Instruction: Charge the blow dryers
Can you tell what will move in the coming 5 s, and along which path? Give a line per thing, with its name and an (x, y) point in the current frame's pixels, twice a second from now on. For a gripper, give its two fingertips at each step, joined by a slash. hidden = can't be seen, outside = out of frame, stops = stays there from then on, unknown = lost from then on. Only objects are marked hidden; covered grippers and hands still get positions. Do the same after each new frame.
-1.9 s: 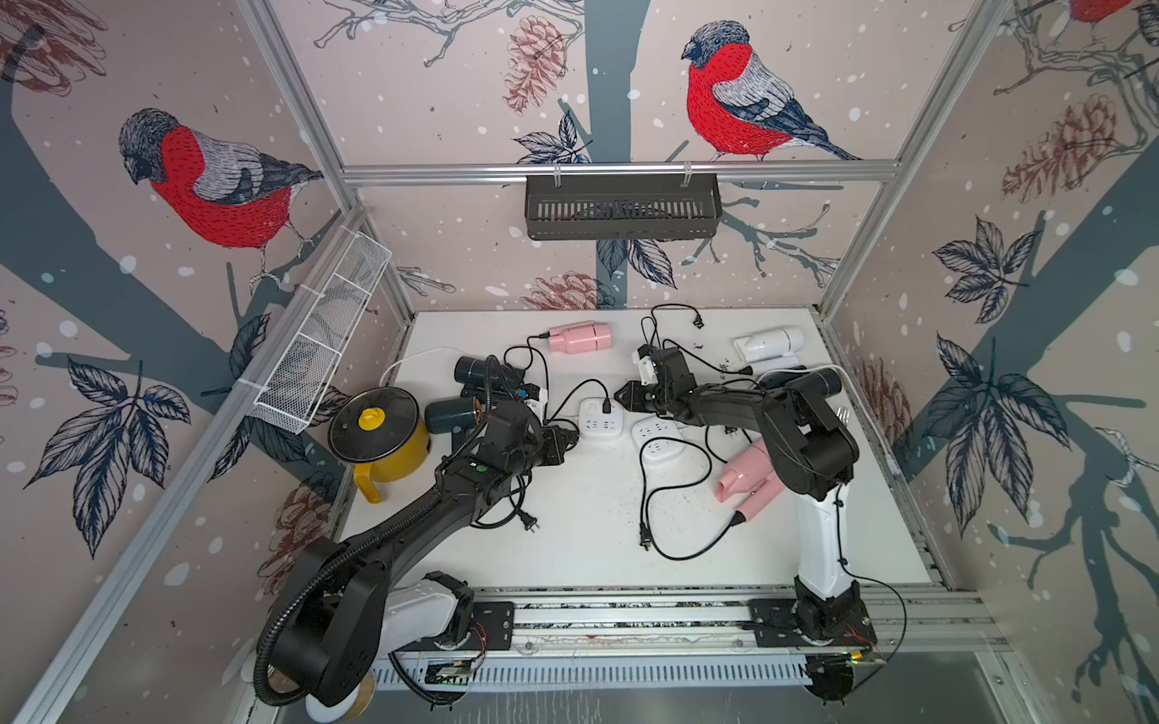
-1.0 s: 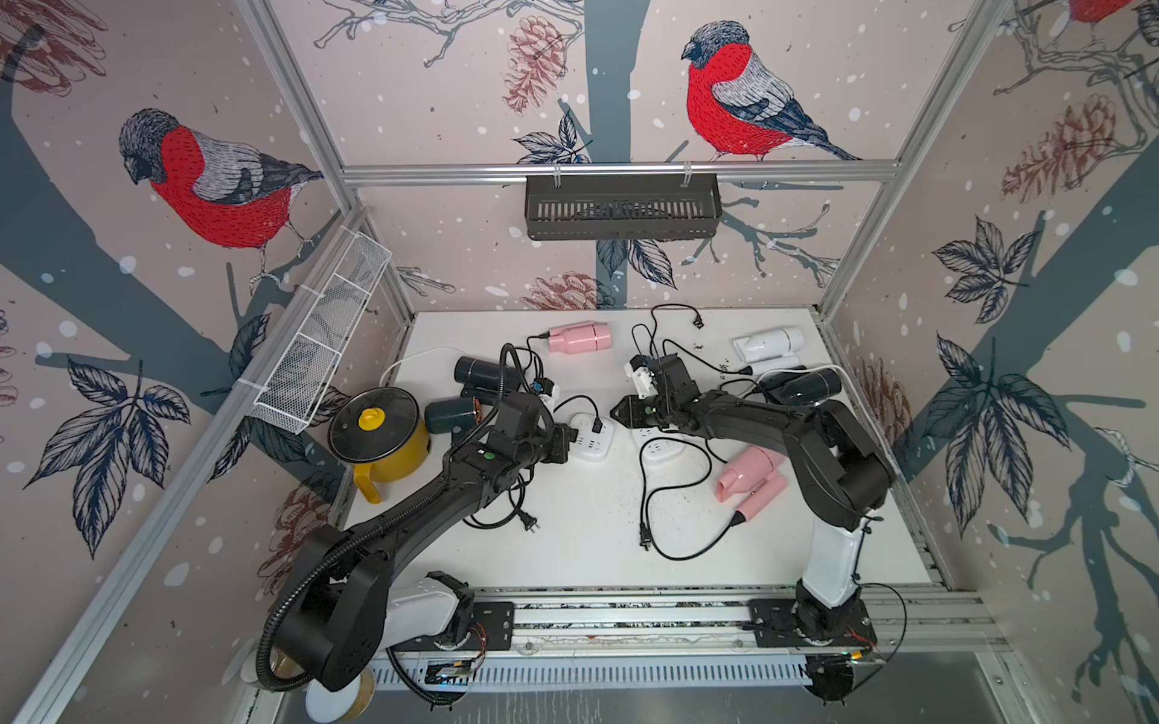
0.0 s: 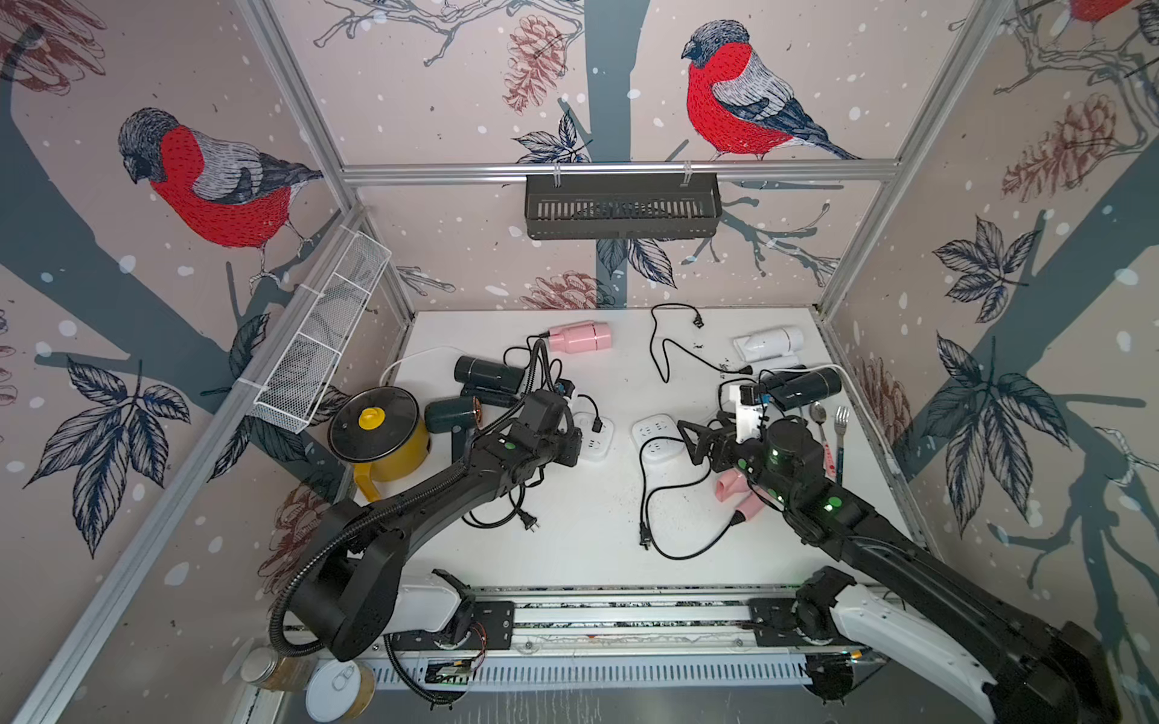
robot's right gripper: (679, 424)/(716, 415) (682, 428)/(719, 420) (677, 432)/(713, 426) (676, 434)/(711, 430) (676, 440)/(712, 435) (675, 444)/(710, 439) (669, 439)/(704, 433) (665, 439)/(701, 434) stops

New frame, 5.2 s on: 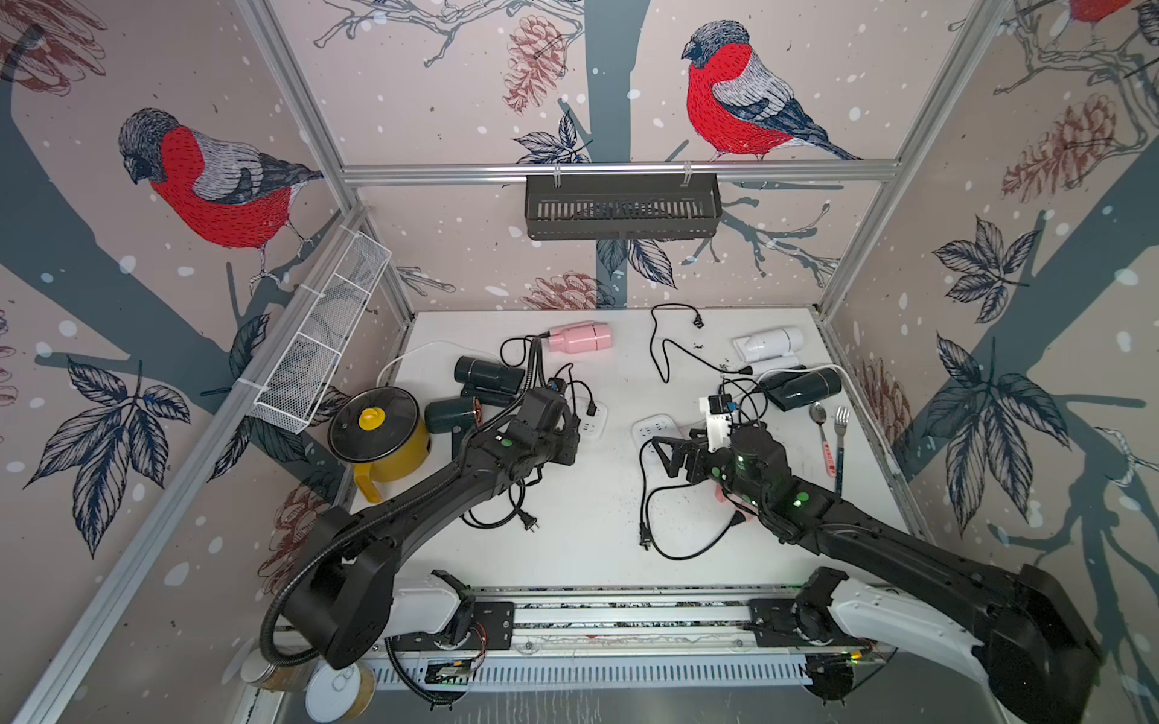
black plug of teal blow dryer: (529, 521) (529, 521) hidden (558, 510) (569, 485) (558, 494) stops
robot's left gripper: (561, 435)/(579, 439) (527, 500)/(552, 495) (515, 518)/(541, 510) (547, 511)/(569, 505) (561, 477)/(579, 472) (526, 504)/(551, 496) (547, 508)/(568, 501) (558, 482)/(577, 476) (537, 481)/(557, 475) (524, 483)/(544, 473) (527, 489)/(544, 480)
robot's right gripper: (654, 440)/(689, 433) (654, 443)/(690, 434) (656, 452)/(692, 442) (655, 454)/(691, 443) (651, 453)/(687, 442) (618, 471)/(655, 451) (607, 478)/(644, 456) (615, 476)/(642, 460) (600, 481)/(622, 464) (585, 491)/(603, 474) (564, 495)/(579, 478)

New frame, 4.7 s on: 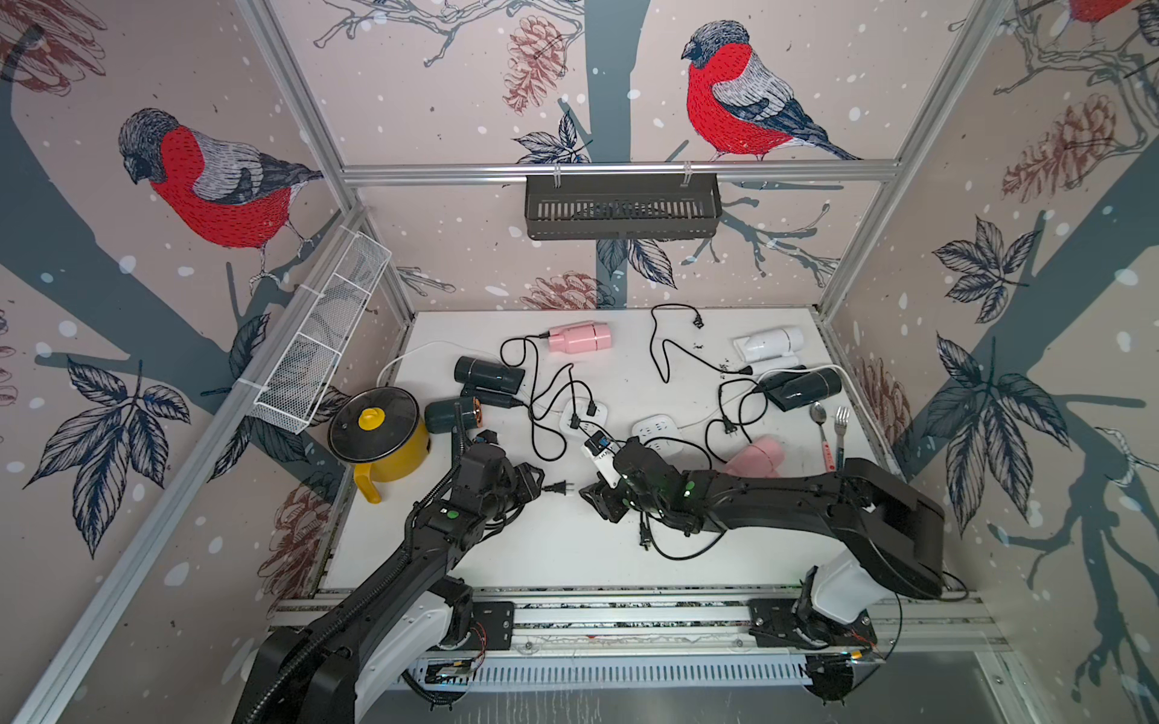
black plug of teal blow dryer: (556, 487) (556, 487) (556, 487) (561, 486) (569, 484) (573, 483) (577, 479) (582, 460) (590, 427) hidden hidden
robot's left gripper: (525, 482)/(543, 474) (528, 491)/(545, 482) (531, 496)/(549, 486) (540, 496)/(556, 486) (564, 489)/(575, 480) (572, 487)/(577, 481) (577, 481)/(579, 478) (577, 462)/(580, 460) (587, 422)/(592, 421) (580, 416)/(586, 417) (581, 415)/(586, 417)
robot's right gripper: (580, 494)/(597, 477) (558, 497)/(573, 480) (555, 499)/(568, 481) (563, 496)/(571, 486) (574, 494)/(582, 485) (573, 493)/(582, 484) (575, 490)/(585, 480) (588, 489)/(615, 466) (634, 467)/(669, 447) stops

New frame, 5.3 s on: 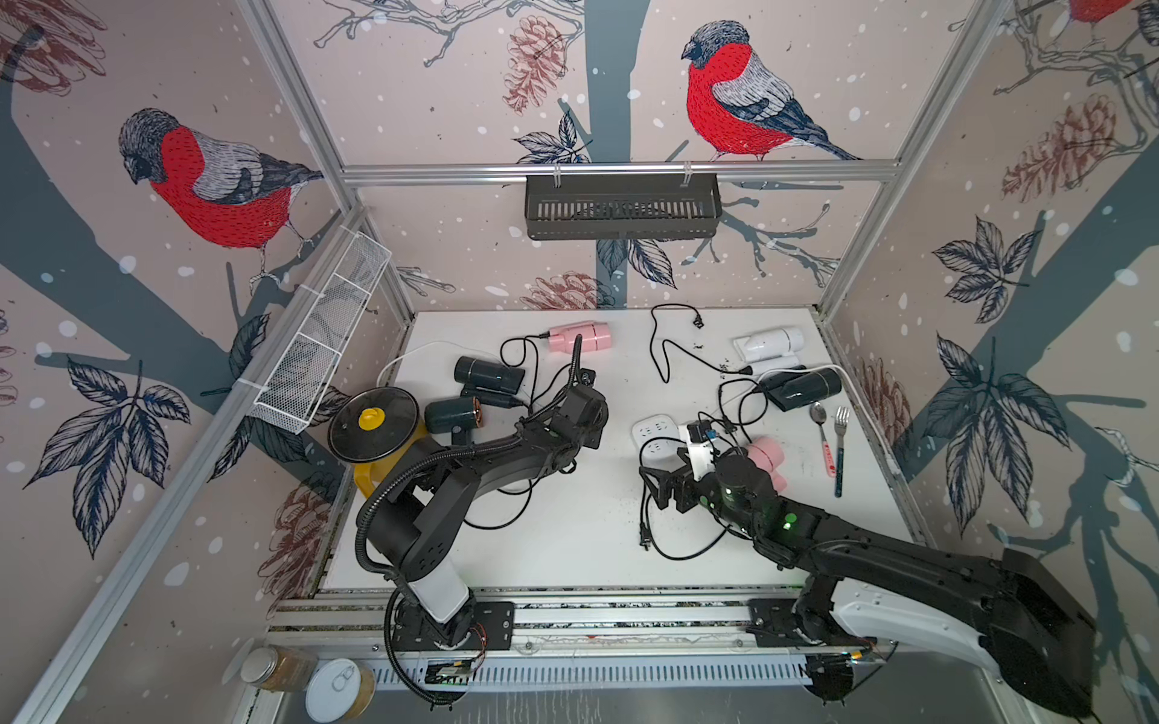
robot's left gripper: (583, 415)/(589, 416) (582, 415)/(588, 416) (582, 416)/(588, 418) (585, 421)/(591, 423) (584, 419)/(590, 420) (587, 415)/(593, 416) (586, 413)/(592, 414) (580, 412)/(586, 413) (568, 424)/(587, 425) (570, 440)/(609, 438) (588, 450)/(618, 448)
robot's right gripper: (641, 469)/(677, 451) (642, 471)/(678, 454) (641, 471)/(677, 454) (639, 470)/(675, 454) (642, 471)/(677, 456) (653, 458)/(690, 450) (680, 447)/(717, 449) (702, 424)/(736, 428) (704, 428)/(736, 429) (726, 406)/(751, 411) (731, 368)/(748, 374)

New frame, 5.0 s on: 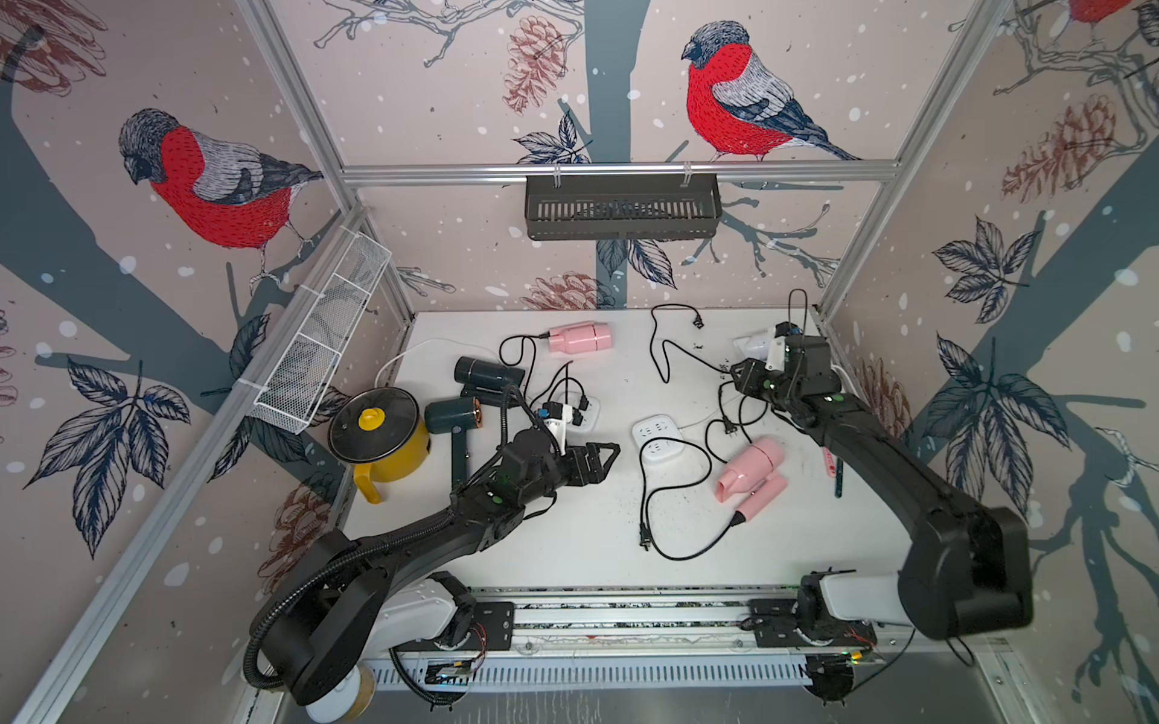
black plug of white blow dryer: (697, 320) (697, 320) (697, 320) (697, 323) (697, 324) (696, 324) (693, 325) (673, 347) (640, 390) (631, 409) (627, 409)
robot's left gripper: (588, 450)/(618, 448) (586, 458)/(612, 456) (592, 461)/(615, 458) (599, 461)/(622, 458) (604, 461)/(626, 459) (600, 461)/(624, 460) (593, 460)/(624, 460) (590, 457)/(620, 455) (599, 422)/(620, 415) (602, 402)/(629, 401) (605, 396)/(627, 396)
robot's right gripper: (731, 368)/(748, 374) (663, 364)/(678, 367) (663, 365)/(670, 366) (690, 378)/(692, 378) (707, 385)/(724, 388) (671, 353)/(683, 354) (663, 368)/(677, 368) (662, 364)/(665, 364) (660, 378)/(662, 377) (658, 399)/(659, 398) (662, 419)/(662, 418)

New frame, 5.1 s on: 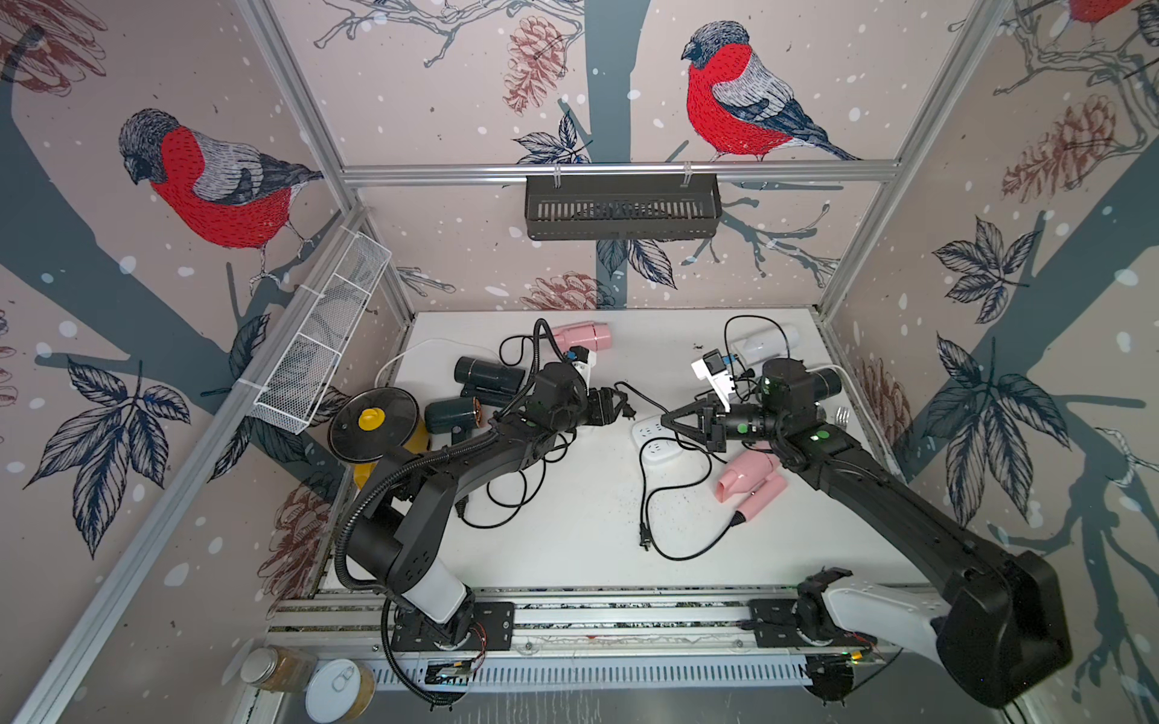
black plug of white blow dryer: (627, 409) (632, 414) (636, 419) (649, 424) (647, 434) (635, 443) (635, 443) (639, 442) (656, 434) (695, 363) (685, 342)
robot's left gripper: (607, 396)/(627, 396) (619, 398)/(630, 399) (624, 395)/(634, 397) (637, 393)/(643, 396) (633, 397)/(634, 398) (623, 409)/(625, 410) (627, 411)/(629, 411) (633, 413)/(634, 414) (632, 412)/(639, 416) (625, 424)/(639, 430) (612, 445)/(626, 449)
robot's right gripper: (662, 421)/(662, 419) (666, 421)/(666, 419) (669, 420)/(669, 419) (672, 420)/(672, 419) (682, 404)/(692, 402) (655, 425)/(662, 420) (637, 446)/(648, 438) (631, 446)/(639, 440) (639, 447)/(643, 444) (698, 367)/(703, 366) (669, 355)/(674, 355)

